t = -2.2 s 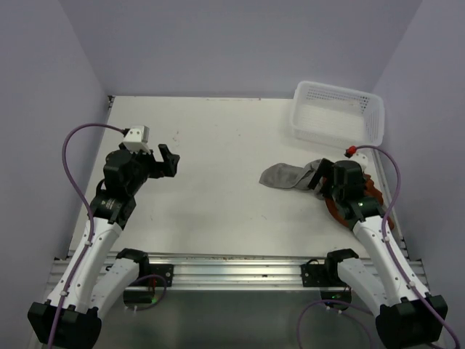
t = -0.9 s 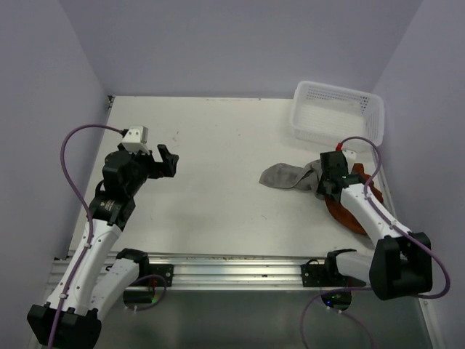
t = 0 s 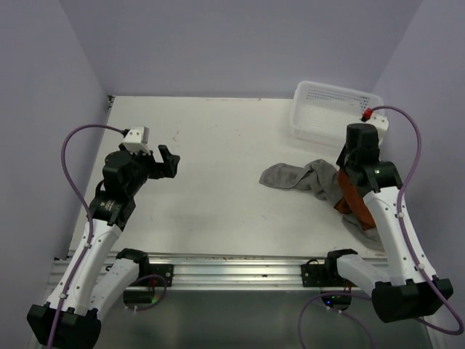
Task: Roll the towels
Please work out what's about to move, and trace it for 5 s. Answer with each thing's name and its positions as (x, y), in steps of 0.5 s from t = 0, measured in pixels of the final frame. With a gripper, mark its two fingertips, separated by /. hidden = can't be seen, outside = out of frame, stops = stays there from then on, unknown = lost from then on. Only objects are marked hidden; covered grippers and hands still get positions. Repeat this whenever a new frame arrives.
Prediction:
rust-brown towel: (356, 195) (309, 159) (234, 179) (213, 191) (209, 194) stops
grey towel: (336, 196) (336, 196) (336, 196) (336, 196) (345, 199) (356, 203) (360, 204) stops
robot's left gripper: (153, 154)/(178, 156) (146, 154)/(172, 154) (125, 155)/(153, 150) (128, 155)/(156, 151) (141, 155)/(167, 154) (143, 156)/(170, 155) (145, 156)/(171, 155) (137, 156)/(164, 152) (128, 157)/(156, 151) stops
robot's right gripper: (350, 157)/(350, 157) (311, 123)/(311, 123) (224, 140)/(224, 140) (235, 150)/(250, 150) (271, 173)/(278, 175) (304, 177)/(311, 180) (289, 169)/(299, 171) (221, 207)/(230, 207) (189, 227)/(200, 227) (180, 222)/(190, 223) (179, 219)/(186, 221)

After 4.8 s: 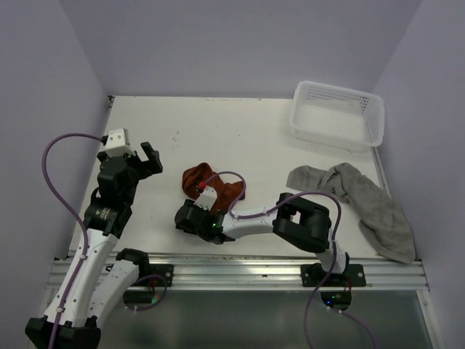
rust-brown towel: (209, 194) (209, 194) (211, 191) (218, 187) (235, 187) (245, 187) (245, 187) (245, 187) (247, 183) (245, 172) (237, 170)
robot's left gripper: (129, 157)/(156, 152) (131, 157)/(158, 152) (132, 157)/(159, 152) (139, 157)/(166, 154) (172, 161)/(194, 165) (200, 189)/(218, 194) (204, 199)/(215, 201) (204, 199)/(211, 200) (203, 196)/(203, 196) (201, 152)/(201, 152) (191, 156)/(191, 156)
robot's right gripper: (178, 219)/(187, 222) (182, 218)/(187, 220) (190, 218)/(190, 218) (240, 192)/(240, 192) (290, 168)/(290, 168) (290, 170)/(290, 170) (287, 171)/(287, 171) (287, 173)/(287, 173) (287, 171)/(287, 171) (291, 134)/(291, 134) (295, 146)/(295, 146)

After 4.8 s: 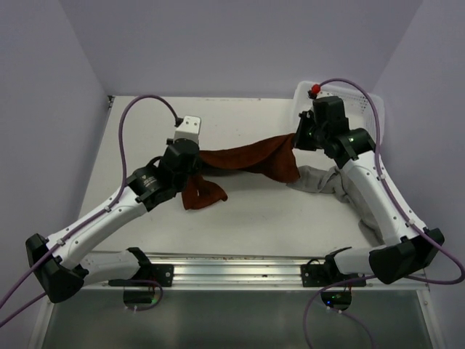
rust-brown towel: (236, 167) (238, 177) (238, 179) (240, 177) stops
robot's left gripper: (188, 151)/(188, 151) (204, 165)/(204, 165) (196, 161)/(200, 162) (193, 154)/(207, 158) (203, 185)/(210, 186) (198, 200)/(204, 202) (194, 202)/(200, 204) (194, 204)/(197, 205) (193, 201)/(195, 202) (193, 200)/(193, 200) (178, 174)/(178, 174)
robot's right gripper: (294, 140)/(294, 140) (300, 151)/(300, 151) (294, 151)/(294, 151) (281, 142)/(281, 142) (281, 146)/(281, 146) (281, 149)/(281, 149) (281, 150)/(281, 150) (281, 151)/(281, 151) (281, 152)/(281, 152) (282, 153)/(282, 153) (287, 149)/(287, 149)

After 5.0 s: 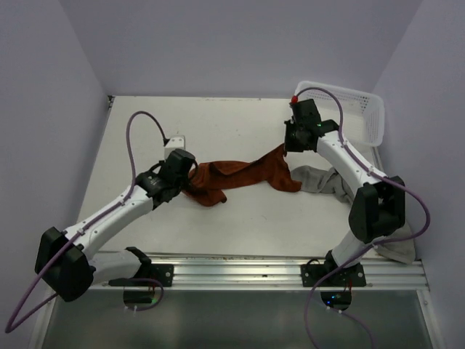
rust-brown towel: (241, 176) (225, 161) (215, 165) (213, 174) (214, 176) (214, 176) (214, 176) (214, 175) (215, 161) (204, 133) (200, 137)
robot's left gripper: (180, 177)/(180, 177) (141, 130)/(141, 130) (120, 131)/(120, 131) (133, 150)/(133, 150) (138, 153)/(138, 153) (139, 152)/(139, 152) (139, 152)/(139, 152) (138, 152)/(138, 152) (127, 131)/(127, 131) (101, 104)/(101, 104) (101, 113)/(101, 113)
robot's right gripper: (287, 149)/(287, 149) (293, 138)/(293, 138) (293, 147)/(293, 146) (264, 203)/(267, 197) (277, 193)/(284, 188) (278, 204)/(285, 199) (279, 208)/(286, 204) (284, 206)/(284, 206) (283, 144)/(283, 144) (292, 91)/(292, 91) (289, 105)/(289, 105)

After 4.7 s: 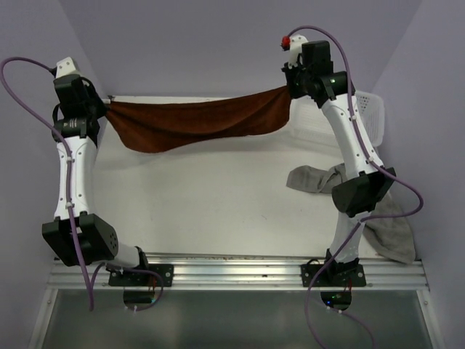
rust-brown towel: (197, 120) (202, 152) (207, 185) (205, 170) (205, 161) (205, 164) (205, 168) (205, 172) stops
robot's left gripper: (99, 103)/(99, 103) (98, 121)/(98, 121) (103, 146)/(103, 146) (118, 136)/(118, 136) (121, 132)/(121, 132) (122, 135)/(122, 135) (120, 142)/(120, 142) (112, 153)/(112, 153) (113, 159)/(113, 159) (113, 164)/(113, 164) (115, 165)/(115, 165)
robot's right gripper: (290, 89)/(290, 89) (295, 111)/(295, 111) (293, 136)/(293, 136) (278, 126)/(278, 126) (279, 131)/(279, 131) (280, 136)/(280, 136) (286, 146)/(286, 146) (289, 156)/(289, 156) (291, 168)/(291, 168) (290, 177)/(290, 177) (286, 179)/(290, 177)

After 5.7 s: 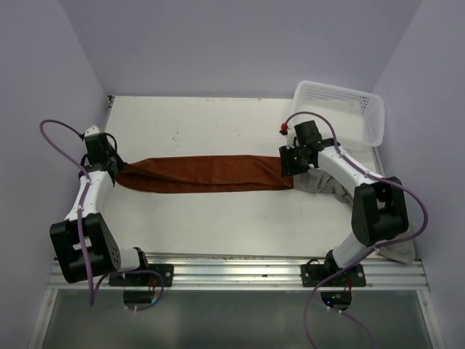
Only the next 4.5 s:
robot's left gripper: (117, 165)/(117, 165) (110, 168)/(117, 164) (113, 168)/(121, 163) (119, 167)/(123, 165) (123, 166)/(126, 164) (126, 164)/(129, 162) (125, 163)/(128, 161) (125, 158)/(131, 154) (129, 151)/(139, 147) (129, 151)/(139, 147)
robot's right gripper: (283, 175)/(288, 174) (280, 174)/(286, 173) (283, 170)/(290, 170) (288, 160)/(294, 161) (287, 158)/(291, 159) (291, 156)/(291, 156) (293, 152)/(293, 152) (292, 155)/(297, 156) (288, 168)/(293, 169) (287, 170)/(293, 171)

